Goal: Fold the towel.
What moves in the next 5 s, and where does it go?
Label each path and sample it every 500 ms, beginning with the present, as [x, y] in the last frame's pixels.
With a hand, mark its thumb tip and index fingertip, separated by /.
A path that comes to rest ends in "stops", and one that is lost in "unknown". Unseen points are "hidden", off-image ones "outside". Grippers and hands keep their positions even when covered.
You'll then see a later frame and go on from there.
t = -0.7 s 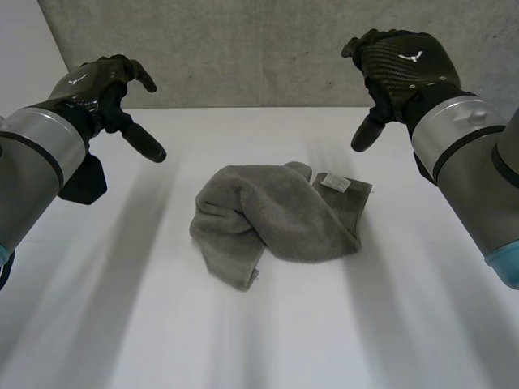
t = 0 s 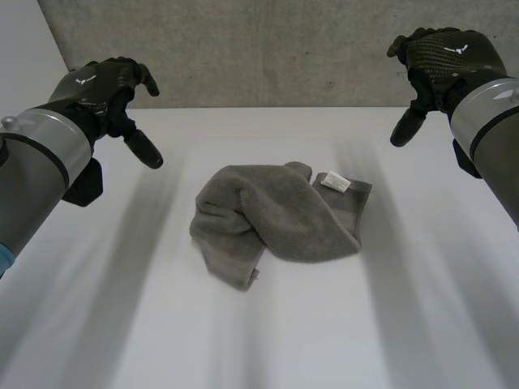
gray towel: [276, 217] [276, 217] [276, 217] [277, 214] [273, 204] [298, 206] [303, 224] [302, 242] stops
left robot hand: [158, 164]/[156, 94] [195, 230]/[202, 171] [231, 297]/[248, 249] [229, 279]/[240, 244] [214, 232]/[224, 209] [152, 134]/[163, 114] [147, 149]/[155, 112] [159, 190]/[165, 137] [174, 199]/[180, 161] [169, 205]/[171, 180] [166, 208]/[168, 189]
right robot hand: [396, 143]/[389, 55] [377, 212]/[349, 141] [358, 280]/[308, 227] [333, 261]/[300, 227] [352, 210]/[326, 179] [416, 132]/[397, 113] [411, 177]/[380, 135] [388, 275]/[343, 204] [376, 334]/[345, 280] [373, 332]/[349, 290] [369, 329]/[347, 293]

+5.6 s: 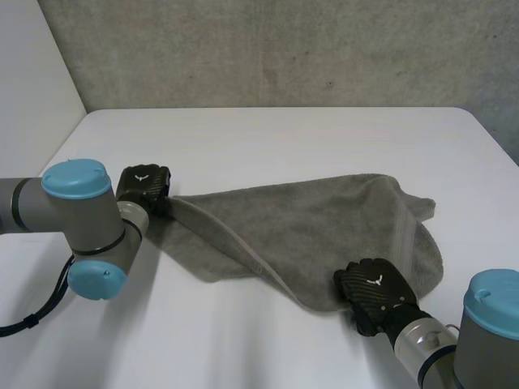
gray towel: [301, 241] [284, 129] [266, 79] [251, 199] [258, 208] [256, 203] [258, 198] [271, 124] [271, 67] [267, 91] [269, 175]
left robot hand: [165, 210]/[167, 197] outside outside [122, 216]/[127, 201] [123, 233]/[129, 219] [119, 239]/[128, 219] [111, 232]/[116, 215] [29, 36]/[34, 19] outside outside [98, 169]/[101, 153]
right robot hand: [362, 327]/[343, 297] outside outside [357, 252]/[334, 234] [383, 278]/[368, 249] [404, 255]/[394, 231] [418, 231]/[411, 208] [511, 32]/[500, 11] outside outside [428, 181]/[410, 164]

